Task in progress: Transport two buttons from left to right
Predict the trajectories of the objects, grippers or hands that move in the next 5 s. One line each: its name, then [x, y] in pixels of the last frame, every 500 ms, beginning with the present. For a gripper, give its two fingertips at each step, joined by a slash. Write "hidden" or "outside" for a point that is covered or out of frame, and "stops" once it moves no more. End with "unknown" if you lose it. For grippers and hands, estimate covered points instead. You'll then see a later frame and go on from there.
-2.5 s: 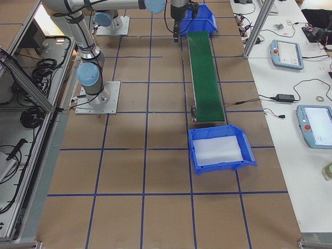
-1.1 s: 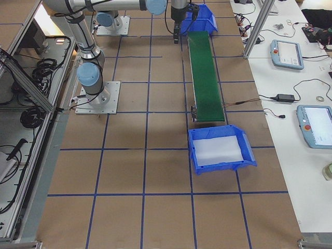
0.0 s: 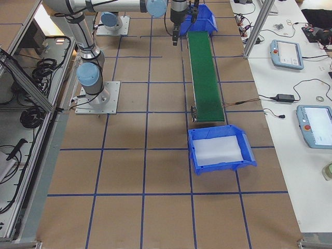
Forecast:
robot's left gripper: [195, 10]/[194, 16] [194, 14]/[193, 19] [194, 15]/[194, 18] [197, 4]/[197, 7] [199, 6]/[200, 9] [199, 19]/[200, 22] [197, 24]/[198, 27] [197, 23]/[198, 27] [194, 8]/[194, 14] [184, 4]/[184, 10] [183, 7]/[183, 14]

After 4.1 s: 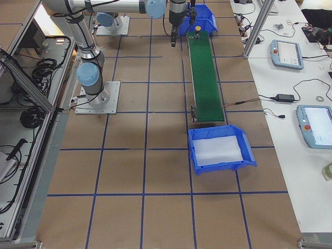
yellow push button: [197, 32] [197, 33] [198, 34] [198, 36] [198, 37] [198, 38] [199, 39] [199, 41] [199, 42] [199, 43] [199, 45]
robot's left gripper: [192, 5]/[193, 12] [183, 4]/[183, 11] [184, 8]/[183, 14] [184, 11]/[184, 17] [184, 14]/[184, 20] [185, 15]/[184, 20] [185, 16]/[185, 19] [188, 8]/[188, 11] [189, 1]/[190, 3] [196, 8]/[196, 10] [202, 19]/[202, 22]

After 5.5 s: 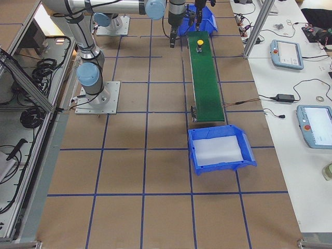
yellow push button: [200, 46] [200, 48] [200, 49] [200, 50] [200, 51] [201, 53] [201, 54] [201, 56] [201, 57] [202, 59] [202, 60]
red push button: [198, 26] [196, 29] [196, 30] [196, 30] [196, 30] [196, 30] [197, 30] [197, 32] [197, 33] stops
robot's left gripper: [198, 23]/[198, 25] [195, 26]/[196, 28] [197, 24]/[197, 27] [196, 25]/[196, 28] [196, 26]/[196, 29] [198, 16]/[199, 22] outside outside outside/[170, 0] outside outside

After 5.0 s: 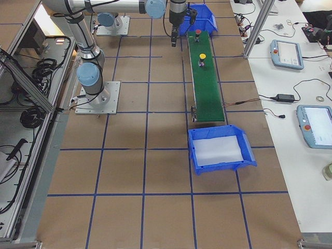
yellow push button: [202, 60] [202, 62] [202, 63] [202, 64] [203, 66] [203, 67] [203, 69] [203, 70] [203, 72] [204, 73] [204, 75]
red push button: [198, 35] [198, 36] [198, 38] [198, 39] [198, 40] [198, 41] [198, 43] [199, 44] [199, 45] hidden hidden
robot's right gripper: [176, 36]/[174, 46] [176, 36]/[174, 46] [176, 36]/[174, 46] [175, 36]/[173, 46] [175, 37]/[173, 46] [175, 37]/[173, 46] [175, 37]/[173, 46] [176, 38]/[174, 48] [187, 54]/[186, 64] [203, 71]/[204, 83] [206, 72]/[208, 84]

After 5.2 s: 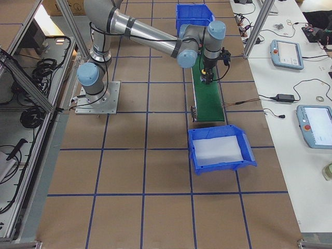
yellow push button: [204, 75] [204, 77] [204, 78] [204, 80] [205, 81] [205, 83] [208, 89] [211, 98] [211, 118] [212, 139] [211, 146]
robot's right gripper: [206, 71]/[208, 83] [204, 69]/[206, 81] [205, 71]/[207, 82] [205, 72]/[208, 83] [204, 74]/[207, 85] [204, 76]/[207, 85] [207, 80]/[208, 84] [211, 95]/[213, 100] [207, 124]/[209, 130] [212, 139]/[214, 145] [209, 143]/[211, 150]

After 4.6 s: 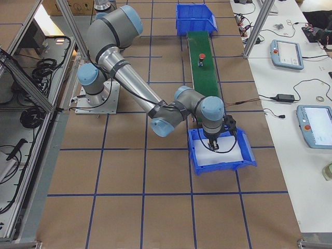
yellow push button: [212, 144] [210, 147] [209, 149] stops
red push button: [201, 60] [201, 61] [202, 63] hidden hidden hidden hidden [203, 70] [203, 72] [203, 73] [204, 75]
robot's right gripper: [212, 141]/[214, 147] [209, 144]/[210, 150] [208, 144]/[210, 152] [207, 136]/[211, 150] [205, 108]/[208, 121] [201, 79]/[203, 90] [193, 70]/[195, 83] [192, 73]/[194, 85] [196, 73]/[197, 85] [201, 70]/[204, 81] [201, 72]/[203, 83]

